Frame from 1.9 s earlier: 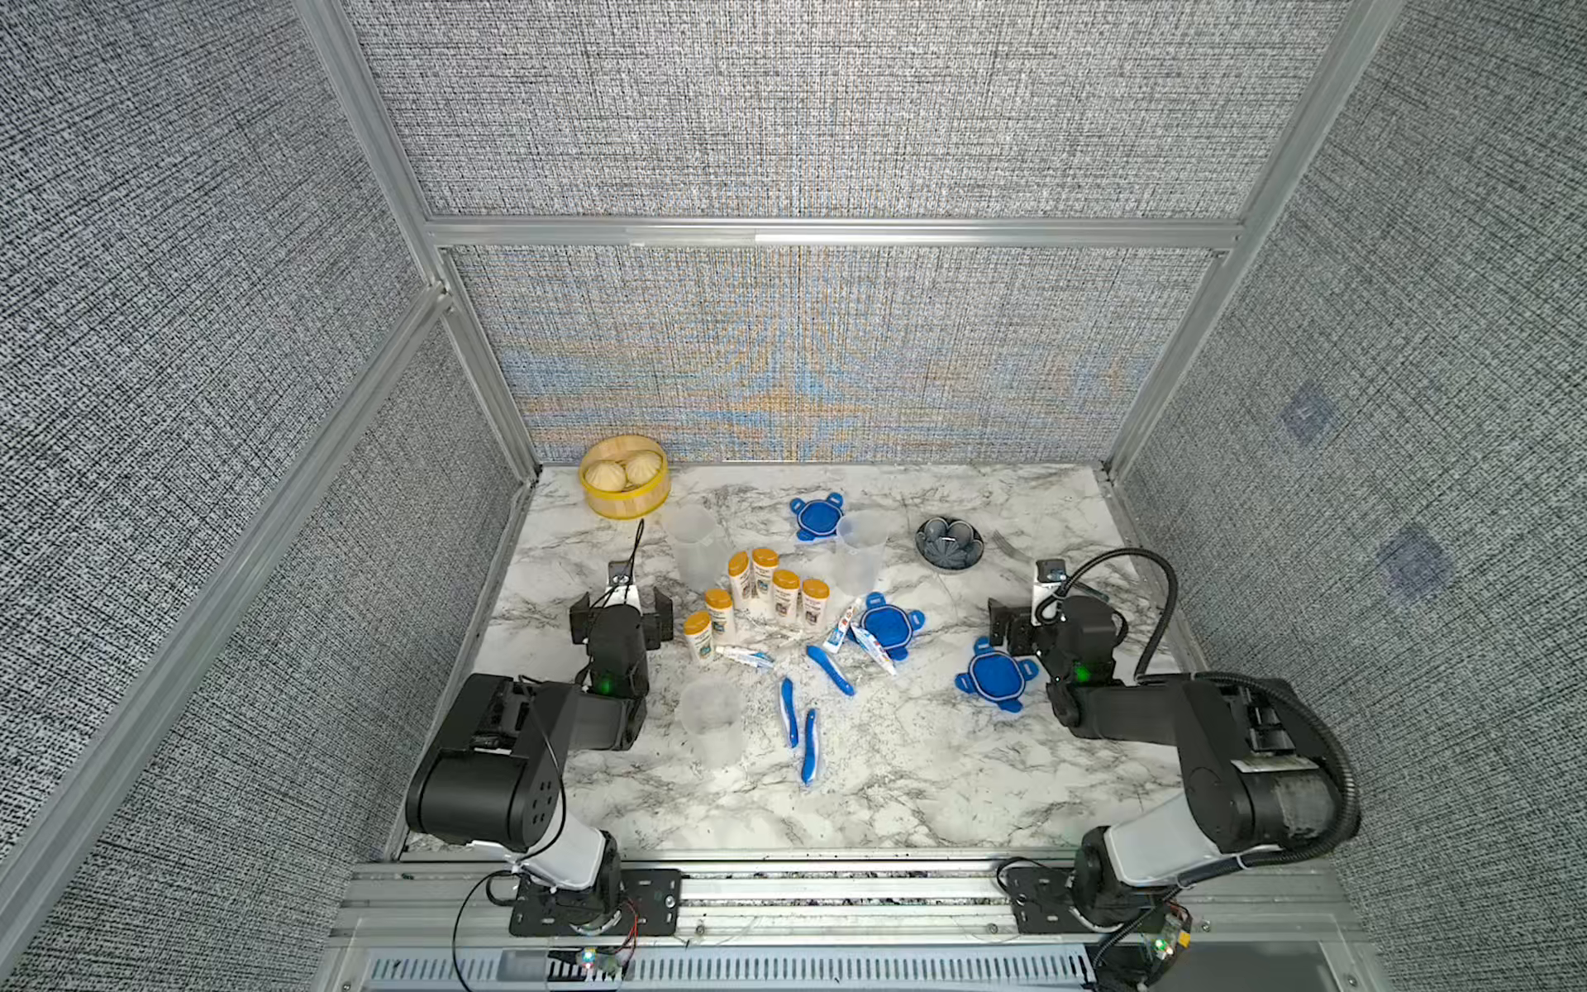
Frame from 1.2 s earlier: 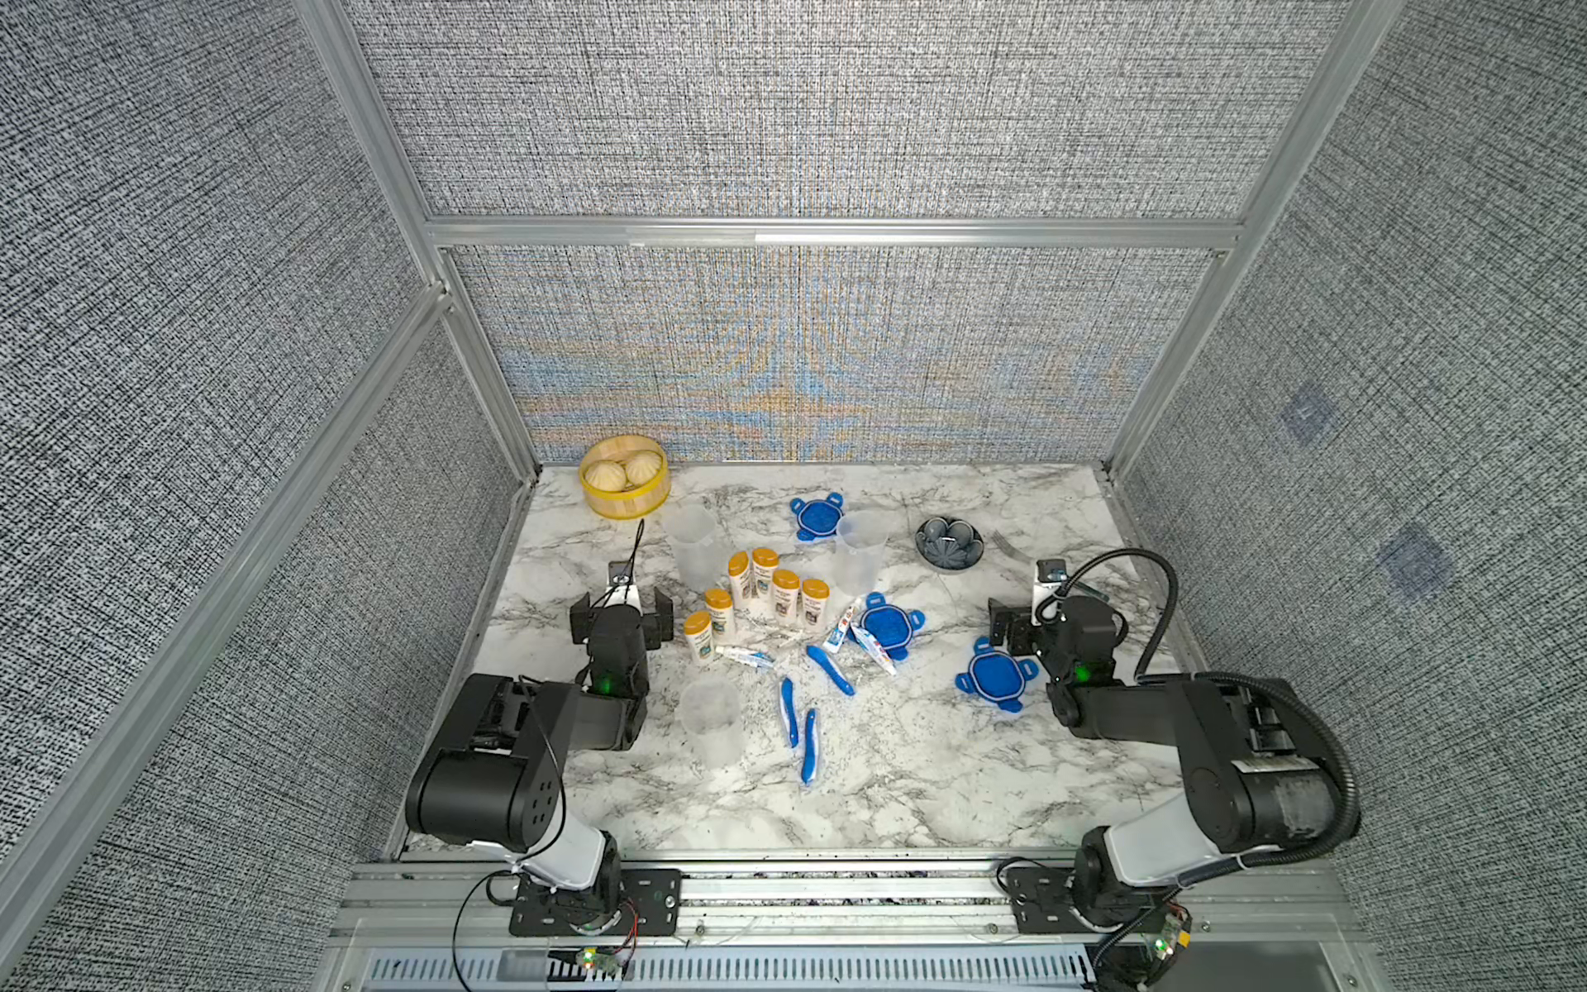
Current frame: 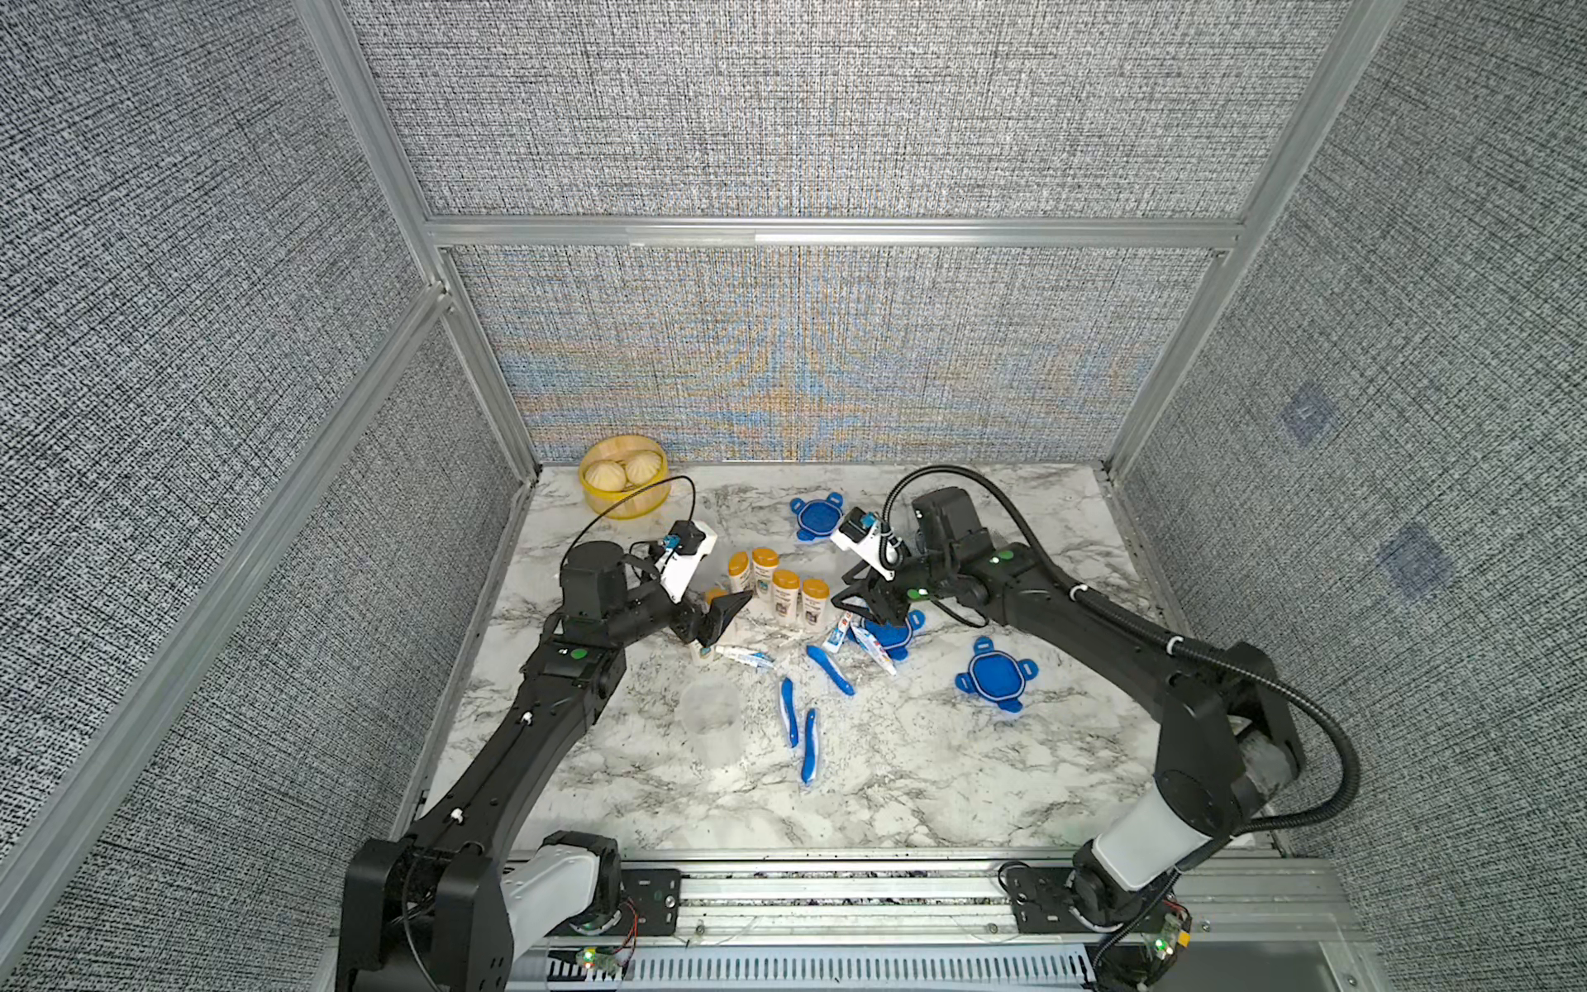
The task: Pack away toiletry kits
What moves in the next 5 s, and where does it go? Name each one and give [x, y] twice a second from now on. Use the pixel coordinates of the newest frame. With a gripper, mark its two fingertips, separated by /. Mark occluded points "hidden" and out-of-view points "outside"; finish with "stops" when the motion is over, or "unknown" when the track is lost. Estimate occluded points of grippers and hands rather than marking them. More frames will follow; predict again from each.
white bottle with orange cap: [813, 603] [814, 602] [815, 601] [816, 600] [864, 529] [871, 511] [860, 533] [856, 552] stops
robot's left gripper: [708, 552]/[749, 593] [711, 562]/[750, 603] [705, 559]/[746, 599] [702, 559]/[744, 598] [715, 558]/[755, 595] [719, 557]/[759, 595] [718, 556]/[758, 592] [709, 556]/[751, 589] [680, 561]/[731, 581] [677, 586]/[725, 606] [696, 586]/[739, 601]
robot's right gripper: [833, 602]/[844, 581] [807, 596]/[820, 573] [806, 599]/[816, 581] [817, 590]/[821, 582] [872, 524]/[878, 514] [871, 491]/[879, 484] [857, 523]/[863, 516] [853, 537]/[860, 531] [849, 538]/[862, 525] [852, 530]/[866, 514] [863, 538]/[880, 521]

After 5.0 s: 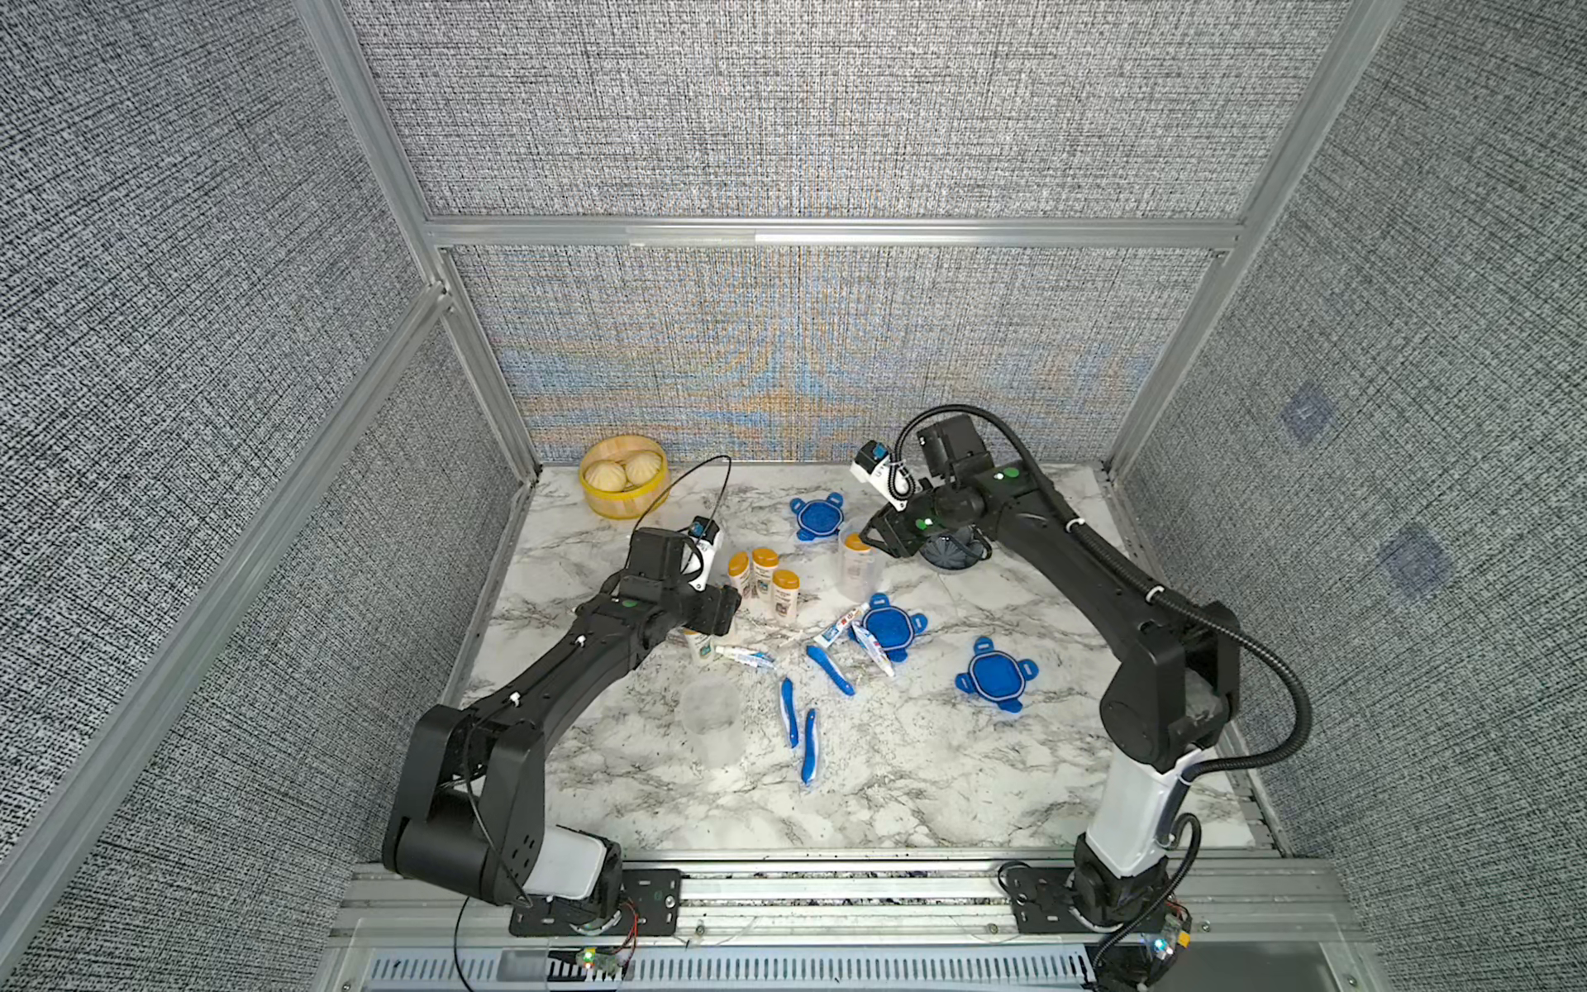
white bottle with orange cap: hidden hidden hidden hidden [735, 583] [794, 529] [852, 513] [867, 518] [865, 527] [868, 548] [868, 564]
robot's left gripper: [696, 586]/[739, 601] [701, 584]/[735, 595] [709, 589]/[736, 597] [715, 580]/[738, 588] [716, 542]/[740, 552] [774, 483]/[796, 494] [856, 468]/[876, 480] [862, 475]/[882, 486] [864, 485]/[883, 497] [865, 506]/[884, 518] [859, 516]/[884, 533]
robot's right gripper: [863, 538]/[880, 521] [869, 535]/[887, 519] [873, 534]/[891, 519] [877, 530]/[895, 515] [897, 526]/[917, 513] [919, 524]/[940, 516] [927, 530]/[948, 524] stops

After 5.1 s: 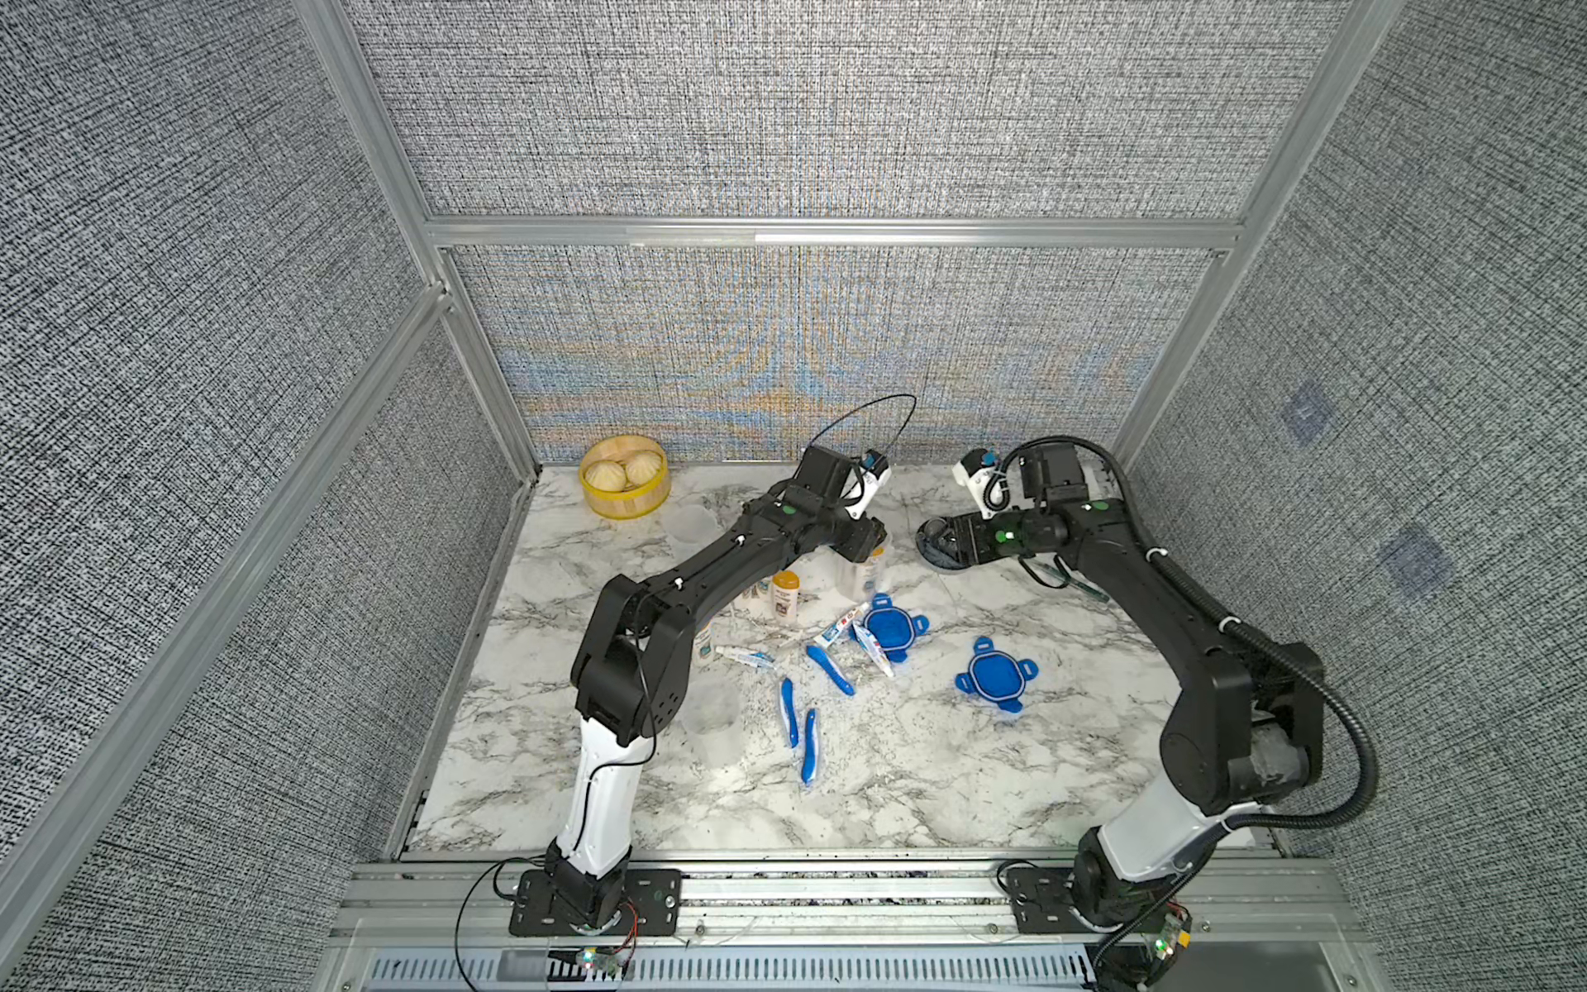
small toothpaste tube: [873, 647] [873, 647] [873, 647] [873, 647] [874, 647] [886, 628] [904, 562] [880, 505] [871, 512] [866, 523] [864, 529]
robot's left gripper: [857, 518]/[884, 536] [854, 494]/[889, 519] [807, 551]/[844, 577] [790, 569]/[829, 594] [790, 568]/[828, 592] [788, 563]/[826, 587] [780, 547]/[819, 569] stops
robot's right gripper: [932, 542]/[956, 536] [924, 568]/[945, 561] [871, 635]/[889, 631] [870, 646]/[884, 645] [870, 644]/[879, 643] [882, 631]/[883, 631] [910, 554]/[910, 554] [885, 502]/[885, 502] [875, 505]/[875, 504] [871, 515]/[878, 509] [879, 514]/[892, 503]

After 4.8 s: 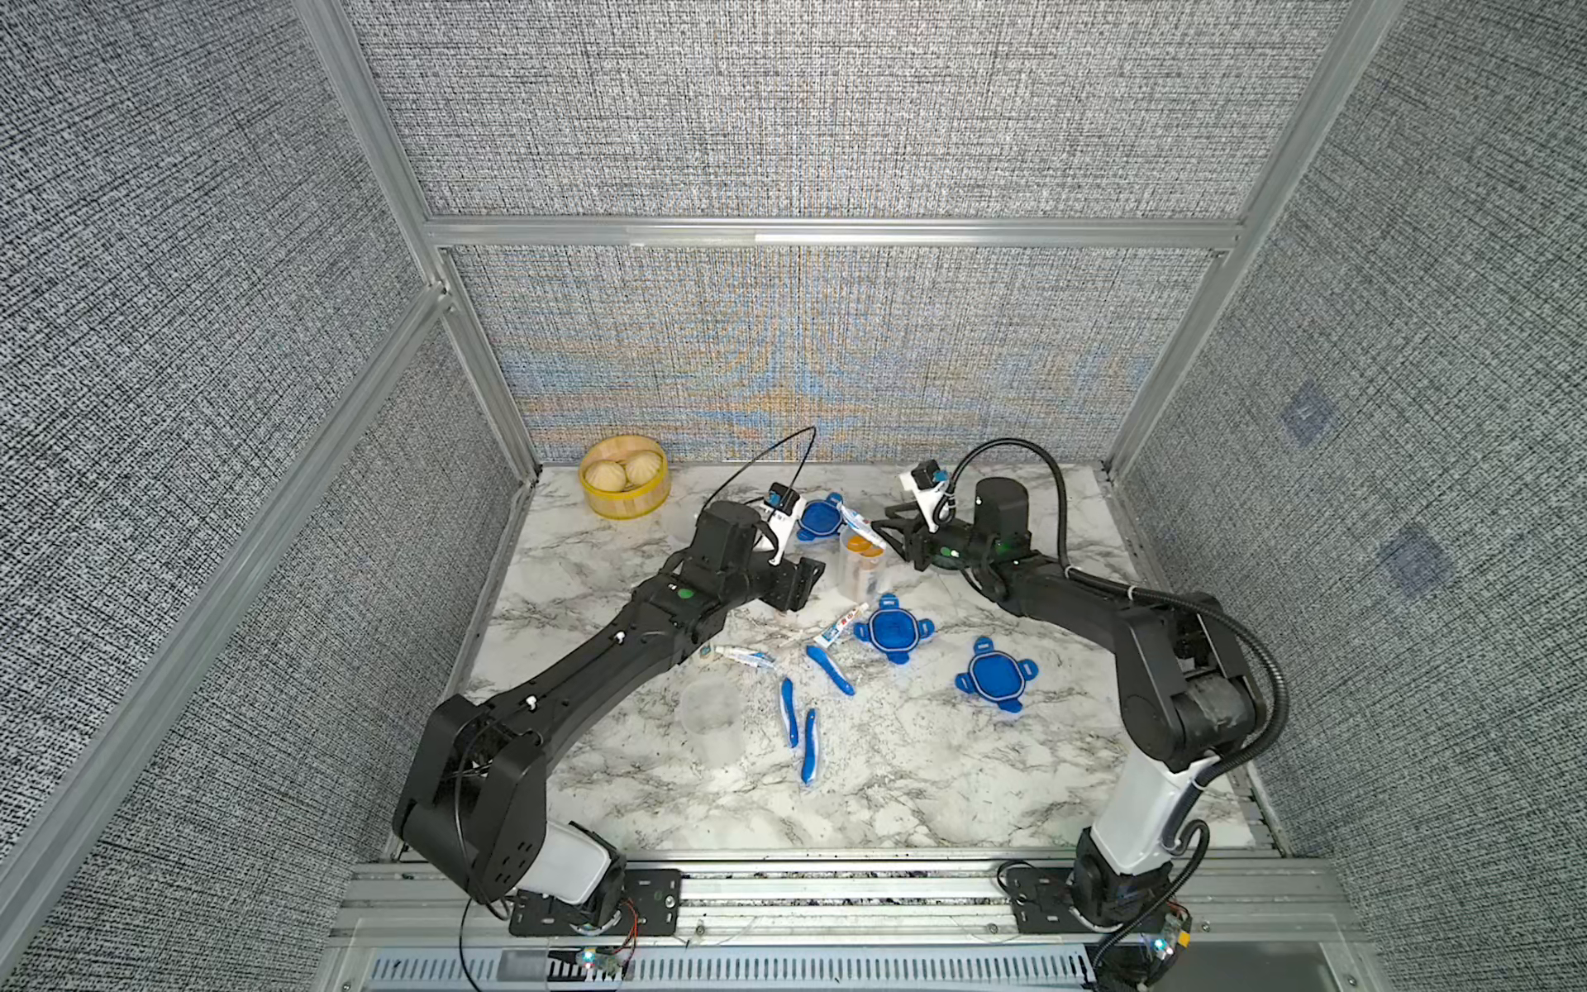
robot's left gripper: [782, 547]/[821, 567] [791, 516]/[834, 532] [812, 502]/[847, 508] [824, 505]/[856, 503] [846, 505]/[869, 501] [862, 510]/[880, 505] [833, 494]/[858, 496] [762, 558]/[793, 565] [749, 582]/[779, 589] [758, 584]/[787, 591] [765, 554]/[795, 559]
robot's right gripper: [872, 523]/[885, 511] [888, 522]/[902, 515] [900, 534]/[915, 530] [905, 537]/[919, 533] [908, 538]/[922, 535] [911, 537]/[925, 534] [904, 559]/[917, 552] [844, 666]/[856, 650] [832, 679]/[848, 667] [830, 681]/[841, 674] [877, 639]/[879, 638]

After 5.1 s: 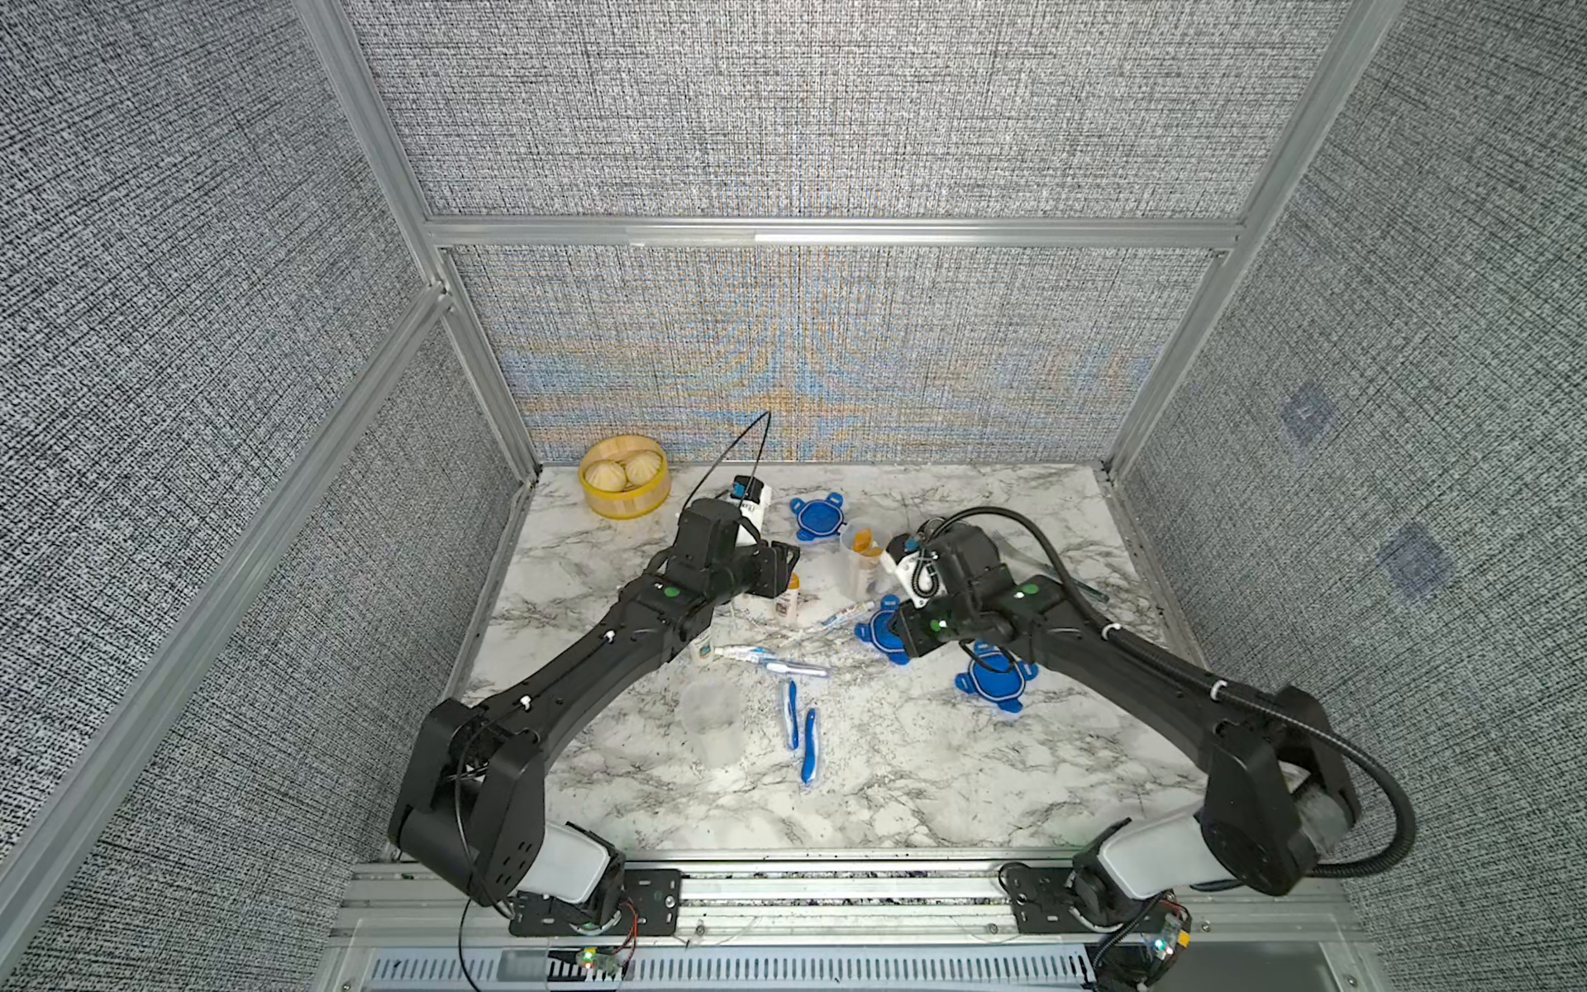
blue folding toothbrush: [796, 667] [798, 677] [798, 677] [798, 679] [813, 665] [858, 595] [860, 539] [862, 515] [860, 521] stops
robot's left gripper: [767, 547]/[797, 552] [759, 539]/[791, 544] [735, 558]/[770, 563] [725, 565]/[761, 569] [727, 563]/[762, 567] [735, 541]/[770, 545] [738, 538]/[773, 543] [739, 538]/[774, 543] [742, 539]/[777, 544] [780, 526]/[818, 532] [828, 510]/[859, 510]
robot's right gripper: [885, 629]/[888, 627] [846, 675]/[862, 653] [807, 691]/[820, 673] [797, 694]/[806, 679] [813, 683]/[818, 674] [863, 595]/[870, 588] [853, 520]/[860, 515] [858, 523]/[865, 519] [855, 531]/[869, 518] [877, 519]/[898, 504] [906, 518]/[925, 517]

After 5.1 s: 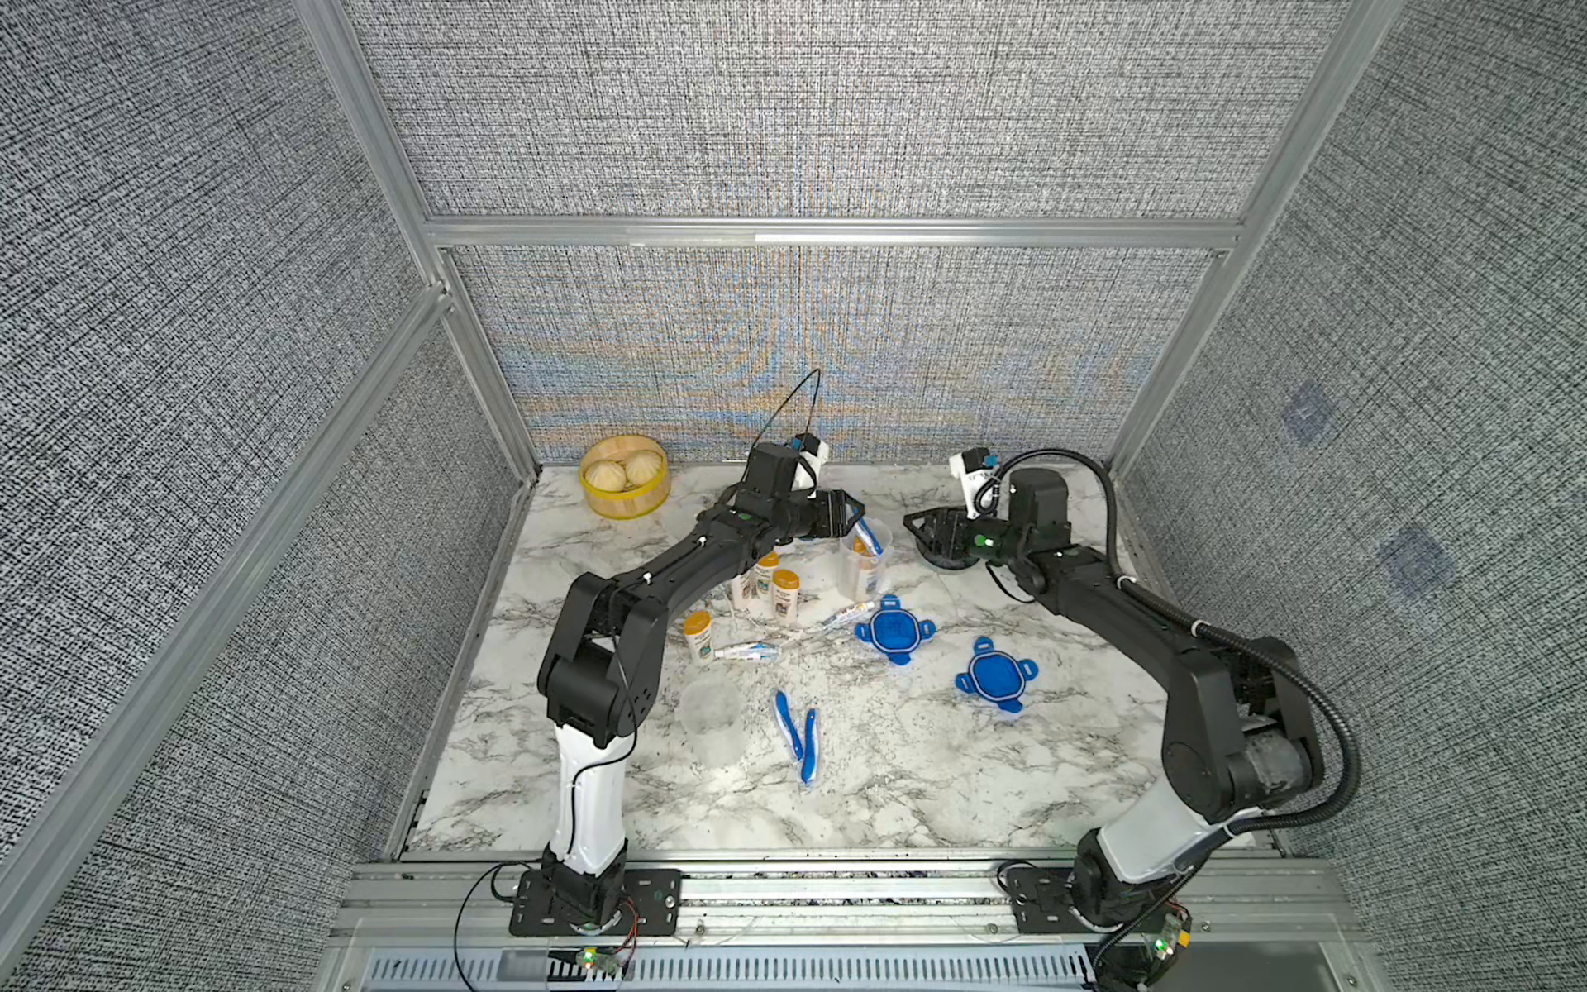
robot's left gripper: [835, 509]/[863, 509] [848, 508]/[868, 505] [861, 500]/[869, 498] [862, 497]/[868, 496] [864, 489]/[871, 490] [860, 491]/[868, 494] [860, 485]/[868, 489] [857, 487]/[876, 498] [857, 489]/[876, 501] [835, 506]/[857, 511] [845, 523]/[865, 531]
robot's right gripper: [905, 518]/[925, 517] [906, 521]/[925, 519] [909, 523]/[928, 522] [911, 527]/[930, 526] [911, 527]/[930, 526] [910, 527]/[930, 526] [909, 530]/[929, 527] [915, 533]/[936, 531] [925, 542]/[947, 540] [923, 545]/[944, 543] [975, 541]/[993, 551]

